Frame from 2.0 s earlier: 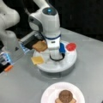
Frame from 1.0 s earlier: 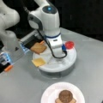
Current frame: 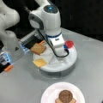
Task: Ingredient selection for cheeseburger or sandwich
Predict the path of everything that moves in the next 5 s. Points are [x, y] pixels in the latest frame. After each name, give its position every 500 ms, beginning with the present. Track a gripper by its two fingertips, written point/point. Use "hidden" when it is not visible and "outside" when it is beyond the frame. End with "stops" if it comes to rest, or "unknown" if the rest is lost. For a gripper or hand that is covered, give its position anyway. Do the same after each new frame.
yellow cheese slice: [40, 63] [44, 65] stops
brown bread slice: [38, 49] [37, 52] [36, 53] [36, 53] [37, 53] [37, 52] [37, 52] [37, 52] [37, 52] hidden hidden
red tomato slice: [69, 44] [65, 43] stops
gripper: [58, 57]/[53, 49] [59, 56]/[53, 49] [59, 56]/[53, 49] [59, 56]/[53, 49] [59, 55]/[54, 47] [59, 54]/[55, 46] [57, 51]/[54, 43] [53, 50]/[53, 41] [51, 50]/[56, 41] [49, 54]/[56, 45] [41, 58]/[50, 48]

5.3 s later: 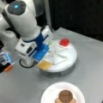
gripper: [37, 61]/[47, 50] [33, 67]/[42, 55] [31, 68]/[38, 55] [33, 71]/[38, 58] [35, 75]/[38, 62] [35, 74]/[37, 62] [37, 72]/[39, 59] [40, 70]/[41, 58] [41, 70]/[42, 58] [41, 70]/[42, 58] [41, 66]/[42, 61]

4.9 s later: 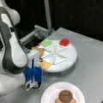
yellow cheese slice: [44, 65] [44, 64] [44, 64] [43, 65] [42, 67] [44, 71] [51, 78] [57, 87] [61, 92] [63, 94] [65, 96]
gripper: [41, 68]/[42, 59] [42, 65]/[42, 64] [41, 65]/[41, 64] [40, 66]/[40, 65] [38, 68]/[38, 67] [39, 70]/[39, 70] [49, 77]/[49, 77] [54, 86]/[54, 86] [58, 91]/[58, 91] [59, 92]/[59, 91] [62, 96]/[63, 95]

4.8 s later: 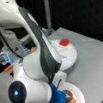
yellow cheese slice: [64, 96] [65, 97] [67, 98] [67, 99] [67, 99] [67, 99] [67, 99] [67, 98] stops
gripper: [61, 94]/[61, 94] [64, 97]/[64, 96] [64, 96]/[65, 96] [64, 97]/[65, 96] [64, 97]/[64, 96] [64, 97]/[64, 96] [64, 97]/[64, 96] [62, 100]/[65, 94] outside/[66, 90] [57, 94]/[65, 79] [55, 77]/[65, 64]

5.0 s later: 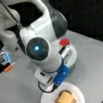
gripper: [55, 77]/[65, 64] [50, 63]/[60, 52] [48, 52]/[57, 43] [47, 50]/[55, 42] [48, 51]/[56, 43] [48, 53]/[56, 46] [49, 56]/[57, 48] [50, 56]/[57, 49] stops

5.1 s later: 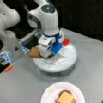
brown bread slice: [37, 52] [37, 52] [37, 52] [36, 53] [36, 54] [36, 57] [36, 58] [37, 58] [37, 59] [38, 60] [39, 61]
green lettuce leaf: hidden hidden hidden hidden hidden [41, 46] [41, 46] [41, 47] [40, 47] [40, 48] [38, 49]
red tomato slice: [65, 42] [65, 42] [65, 42] [64, 42] [62, 42] [58, 41] [58, 41] [57, 41] [56, 40] hidden hidden
gripper: [50, 57]/[58, 49] [51, 57]/[57, 49] [51, 57]/[57, 49] [52, 58]/[57, 49] [52, 57]/[56, 49] [53, 57]/[54, 48] [53, 57]/[54, 48] [54, 57]/[55, 49] [55, 57]/[54, 49] [56, 57]/[53, 49] [56, 57]/[53, 49]

